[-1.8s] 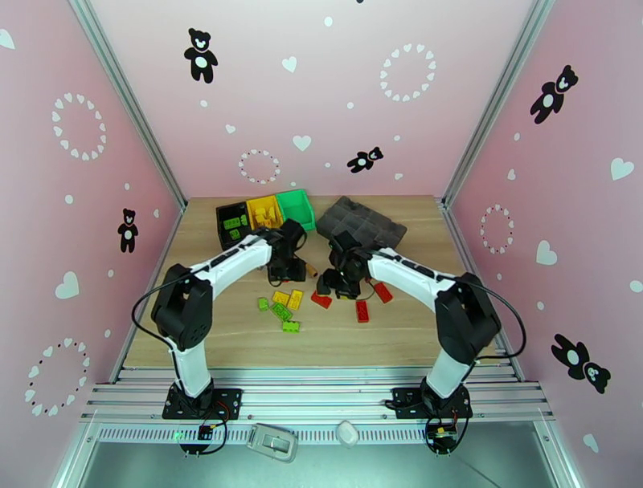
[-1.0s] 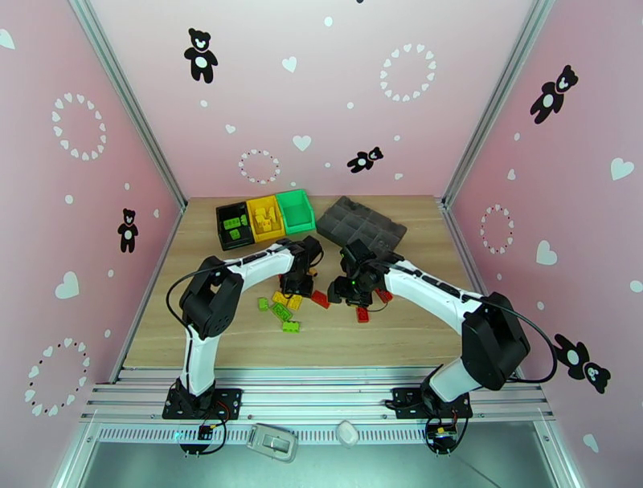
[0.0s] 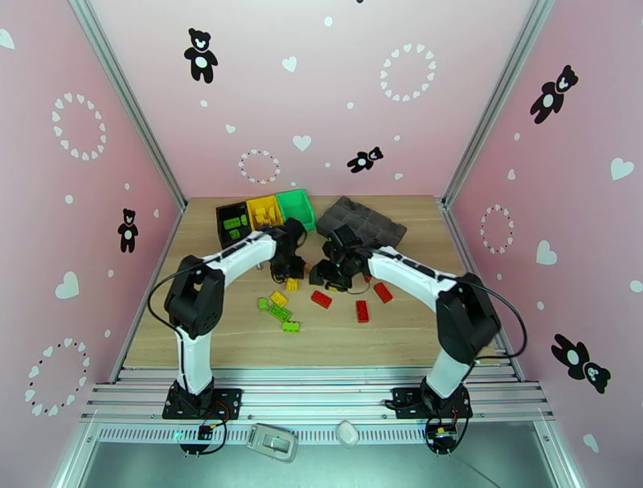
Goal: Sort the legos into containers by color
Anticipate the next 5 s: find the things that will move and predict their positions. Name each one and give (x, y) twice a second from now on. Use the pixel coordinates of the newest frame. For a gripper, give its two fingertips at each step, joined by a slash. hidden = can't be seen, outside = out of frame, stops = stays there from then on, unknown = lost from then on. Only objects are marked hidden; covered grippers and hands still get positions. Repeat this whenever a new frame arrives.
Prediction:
yellow lego brick: (292, 282) (269, 234) (264, 217) stops
small green lego brick: (263, 303) (263, 303) (263, 303) (263, 303) (263, 303) (263, 303) (263, 303) (263, 302) (252, 273) (235, 238) (231, 227)
left gripper: (286, 280)/(298, 281) (263, 236)/(273, 231) (251, 221)/(266, 209) (243, 240)/(264, 227) (247, 281)/(270, 276) (254, 303)/(273, 300) (256, 304)/(271, 301) (257, 304)/(269, 301) (246, 275)/(258, 270) (229, 240)/(240, 234) (221, 239)/(240, 229)
right gripper: (318, 280)/(338, 290) (300, 251)/(315, 265) (296, 242)/(312, 257) (298, 258)/(318, 270) (301, 282)/(324, 289) (305, 292)/(328, 298) (304, 292)/(327, 298) (301, 289)/(324, 296) (282, 266)/(303, 276) (288, 247)/(306, 261) (295, 250)/(314, 263)

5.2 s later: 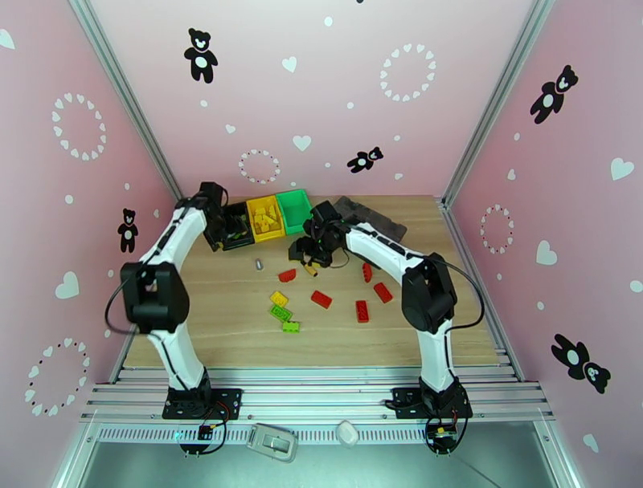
long green lego brick: (281, 313) (281, 313) (281, 313) (281, 313) (284, 313) (287, 309) (290, 302) (277, 290) (250, 260) (233, 239) (231, 233)
left gripper: (219, 247)/(243, 234) (238, 295)/(263, 285) (256, 320)/(282, 312) (266, 320)/(291, 311) (274, 316)/(290, 309) (280, 309)/(293, 304) (283, 301)/(296, 298) (270, 290)/(283, 285) (243, 260)/(255, 255) (230, 253)/(244, 247) (240, 278)/(260, 271)
right gripper: (296, 256)/(316, 267) (306, 293)/(329, 298) (319, 314)/(344, 316) (323, 316)/(349, 318) (323, 316)/(350, 318) (321, 314)/(347, 316) (317, 309)/(343, 312) (313, 306)/(339, 309) (308, 302)/(333, 305) (306, 301)/(332, 304) (311, 305)/(337, 307)

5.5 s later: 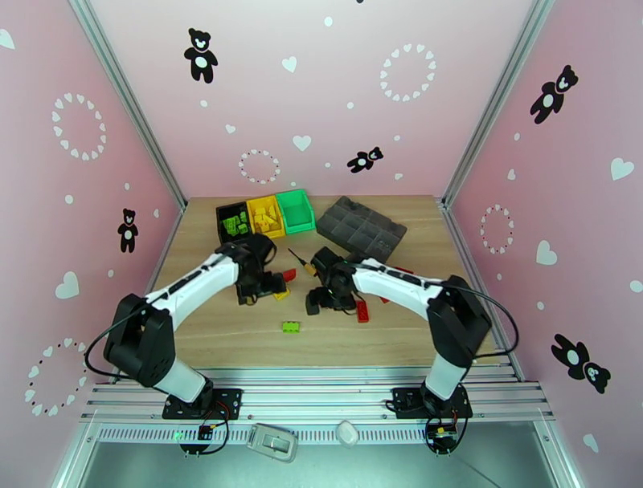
green lego brick: (291, 326) (291, 326) (291, 327) (276, 302) (243, 245) (239, 223) (240, 225) (239, 223) (239, 223) (239, 223) hidden
red lego brick: (362, 311) hidden hidden (362, 311) (362, 311) (362, 311) (362, 311) (362, 311) (362, 311) (357, 303) (328, 264)
left gripper: (249, 303)/(276, 295) (276, 327)/(303, 326) (282, 328)/(300, 327) (268, 304)/(285, 301) (235, 248)/(251, 241) (228, 228)/(246, 217) (235, 248)/(260, 234) (272, 285)/(298, 275) (283, 289)/(308, 277) (285, 281)/(309, 268) (279, 254)/(301, 234)
right gripper: (315, 309)/(342, 310) (339, 325)/(367, 327) (340, 324)/(368, 326) (317, 307)/(343, 311) (287, 275)/(309, 281) (295, 258)/(316, 268) (313, 272)/(337, 278) (346, 296)/(370, 300) (351, 305)/(371, 307) (351, 300)/(364, 301) (323, 260)/(335, 263)

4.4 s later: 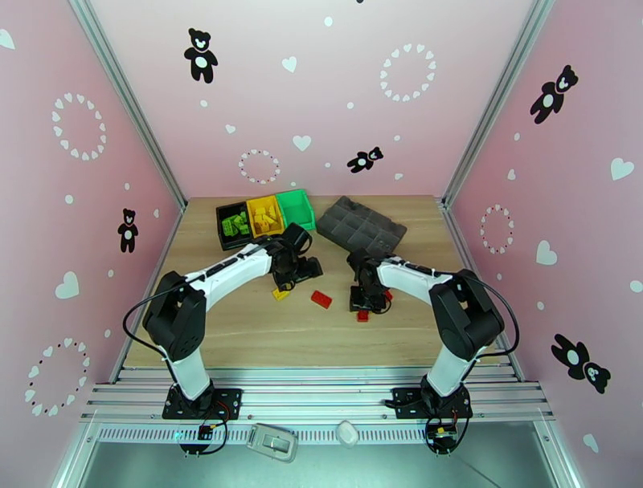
red lego brick: (363, 311) (334, 270) (303, 239) hidden (295, 209) stops
red lego brick: (321, 299) (321, 299) (321, 299) (321, 299) (321, 299) (321, 299) (321, 299) (322, 299) (322, 288) (307, 251) (293, 217)
left gripper: (285, 287)/(310, 275) (282, 258)/(304, 239) (265, 240)/(288, 212) (265, 239)/(288, 211) (264, 249)/(282, 223) (256, 270)/(276, 245) (251, 285)/(272, 261) (251, 289)/(272, 266) (256, 287)/(278, 261) (268, 263)/(284, 238) (262, 237)/(274, 209)
right gripper: (357, 308)/(370, 309) (329, 266)/(341, 269) (299, 234)/(310, 239) (298, 200)/(306, 215) (300, 217)/(315, 233) (306, 247)/(328, 252) (310, 293)/(330, 285) (314, 302)/(328, 294) (315, 289)/(328, 284) (302, 247)/(314, 250) (292, 209)/(301, 220)

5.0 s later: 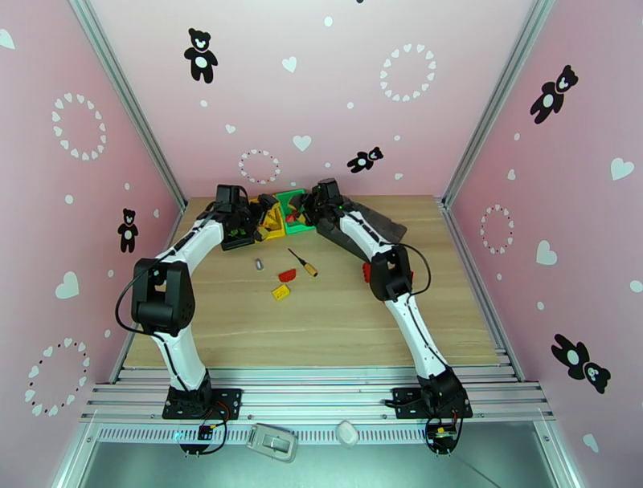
red lego brick: hidden (383, 292) (383, 292) (383, 292) (380, 292) (375, 291) (347, 277) (313, 259) (298, 252) stops
left gripper: (262, 237)/(274, 209) (264, 248)/(279, 222) (278, 265)/(299, 245) (289, 272)/(312, 255) (291, 275)/(314, 259) (288, 278)/(312, 261) (279, 264)/(300, 245) (268, 247)/(285, 223) (268, 242)/(285, 221) (275, 247)/(296, 237) (282, 250)/(304, 249)
right gripper: (292, 209)/(301, 220) (297, 208)/(311, 221) (333, 231)/(354, 246) (364, 275)/(385, 281) (372, 293)/(390, 295) (368, 292)/(382, 294) (344, 268)/(355, 272) (313, 237)/(323, 245) (308, 231)/(320, 241) (322, 247)/(341, 256) (337, 263)/(360, 271)

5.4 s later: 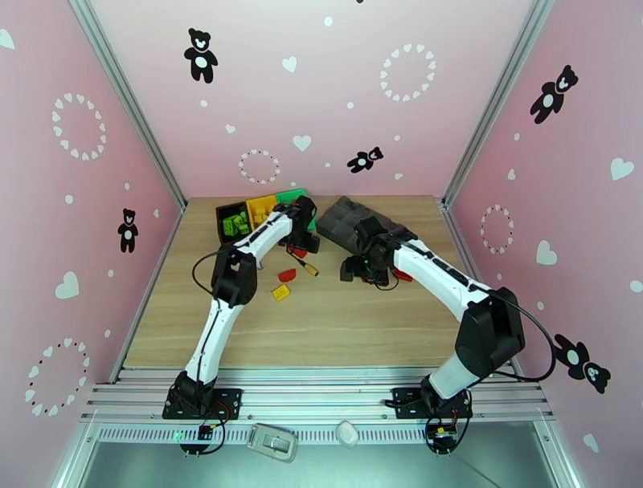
red lego brick: (297, 251) (297, 251) (297, 251) (297, 251) (298, 252) (300, 254) (303, 256) (297, 221) (298, 214) stops
left gripper: (288, 250)/(308, 254) (289, 250)/(307, 255) (289, 250)/(306, 255) (289, 250)/(306, 255) (290, 251)/(307, 256) (292, 252)/(308, 257) (295, 254)/(311, 259) (288, 221)/(305, 223) (285, 214)/(305, 216) (278, 224)/(301, 226) (269, 240)/(293, 240)

